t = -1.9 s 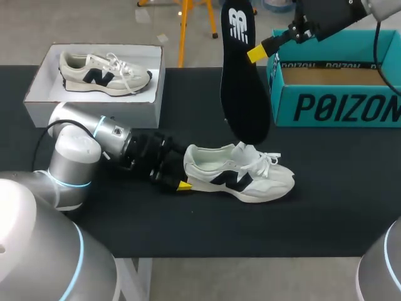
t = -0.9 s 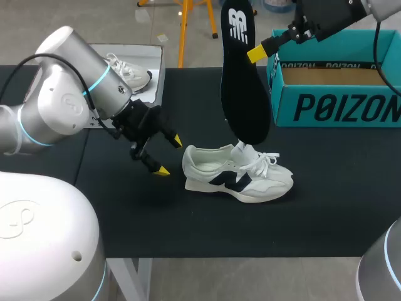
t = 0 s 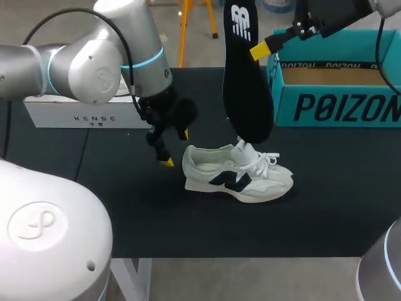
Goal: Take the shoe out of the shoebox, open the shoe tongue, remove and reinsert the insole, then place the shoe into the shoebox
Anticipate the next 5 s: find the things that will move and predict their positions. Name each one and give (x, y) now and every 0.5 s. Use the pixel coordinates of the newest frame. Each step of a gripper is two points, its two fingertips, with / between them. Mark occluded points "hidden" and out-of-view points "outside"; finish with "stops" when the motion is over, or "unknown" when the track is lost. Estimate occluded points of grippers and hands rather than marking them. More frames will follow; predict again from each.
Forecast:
white sneaker: (237, 174) (237, 174) (237, 174) (237, 174) (236, 174) (231, 166) (231, 157) (226, 173) (227, 176) stops
black and blue insole: (246, 73) (260, 72) stops
robot's left gripper: (183, 142)/(171, 164) (186, 138)/(174, 161) (211, 133)/(200, 156) (218, 147)/(211, 164) (213, 155)/(213, 157) (214, 140)/(214, 140) (230, 127)/(229, 127) (235, 148)/(234, 148) (243, 149)/(238, 149) (258, 120)/(231, 127) (239, 100)/(212, 117)
robot's right gripper: (254, 56)/(254, 56) (268, 53)/(268, 53) stops

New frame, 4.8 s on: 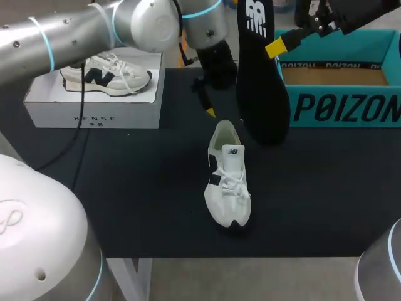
black and blue insole: (261, 73) (261, 73) (261, 73) (261, 73) (261, 73) (278, 79) (300, 86) (311, 92) (278, 97) (256, 99) (250, 95)
robot's left gripper: (245, 101)/(216, 115) (235, 100)/(211, 122) (232, 99)/(212, 121) (229, 88)/(217, 112) (231, 81)/(226, 107) (236, 80)/(229, 104) (236, 80)/(228, 104) (236, 80)/(229, 104) (235, 84)/(229, 107) (245, 83)/(239, 105) (247, 86)/(243, 100)
robot's right gripper: (268, 55)/(269, 54) (268, 55)/(269, 54) (269, 55)/(269, 54) (269, 55)/(269, 55) (269, 55)/(269, 55) (269, 55)/(269, 55) (309, 50)/(309, 50) (320, 79)/(320, 80) (282, 86)/(282, 86) (260, 81)/(260, 82) (255, 77)/(256, 77)

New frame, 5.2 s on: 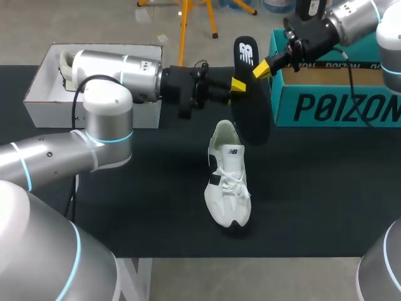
black and blue insole: (250, 93) (247, 94) (243, 95) (237, 96) (241, 99) (245, 101) (245, 95) (241, 82) (237, 74) (234, 69) (237, 70)
robot's left gripper: (245, 89)/(243, 97) (241, 91)/(241, 92) (238, 91)/(238, 91) (230, 89)/(230, 90) (234, 93)/(234, 94) (240, 93)/(240, 94) (239, 89)/(239, 90) (235, 78)/(235, 80) (231, 75)/(231, 76) (227, 70)/(227, 70) (232, 74)/(232, 75)
robot's right gripper: (255, 76)/(255, 76) (252, 78)/(252, 78) (257, 74)/(261, 84) (299, 65)/(306, 71) (320, 68)/(333, 60) (318, 68)/(338, 54) stops

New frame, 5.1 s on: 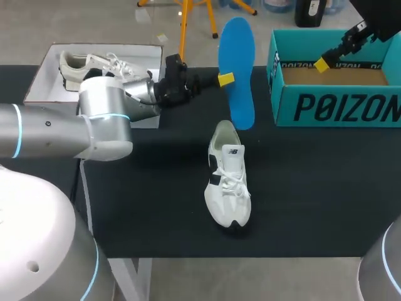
black and blue insole: (238, 71) (237, 76) (237, 75) (237, 75) (238, 74) (241, 71) (242, 74) (241, 81) (241, 88) (234, 98) (229, 104)
robot's left gripper: (233, 77)/(233, 77) (231, 78)/(231, 78) (232, 78)/(232, 78) (232, 78)/(232, 78) (232, 78)/(232, 78) (233, 76)/(233, 76) (229, 86)/(229, 87) (233, 93)/(233, 94) (233, 92)/(233, 93) (224, 104)/(223, 105) (225, 99)/(225, 100)
robot's right gripper: (318, 70)/(339, 55) (318, 70)/(339, 56) (319, 71)/(339, 56) (283, 77)/(312, 63) (293, 83)/(321, 68) stops

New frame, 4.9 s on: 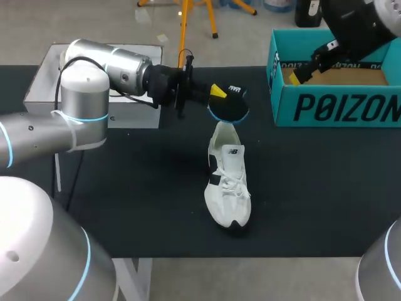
black and blue insole: (229, 105) (231, 104) (232, 104) (227, 101) (226, 97) stops
robot's left gripper: (225, 98)/(225, 99) (225, 99)/(224, 100) (229, 97)/(228, 98) (221, 94)/(221, 95) stops
robot's right gripper: (294, 83)/(321, 69) (294, 83)/(321, 69) (294, 83)/(321, 69) (294, 83)/(321, 69) (294, 83)/(321, 69) (294, 83)/(321, 69) (299, 80)/(321, 74) (286, 89)/(295, 89) (259, 97)/(264, 98) (240, 101)/(242, 102) (231, 101)/(233, 102)

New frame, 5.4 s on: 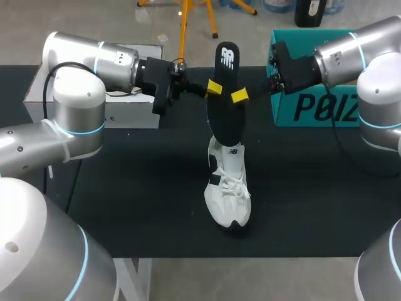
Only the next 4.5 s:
black and blue insole: (226, 97) (226, 95) (234, 88) (234, 84) stops
robot's left gripper: (221, 92)/(221, 92) (220, 91)/(220, 92) (213, 93)/(208, 107) (189, 95)/(180, 123) (189, 96)/(181, 124) (187, 97)/(176, 127) (168, 111)/(149, 143) (159, 117)/(143, 150) (152, 123)/(136, 154) (137, 124)/(123, 155)
robot's right gripper: (233, 100)/(234, 101) (233, 99)/(233, 99) (241, 95)/(241, 95) (242, 91)/(242, 91) stops

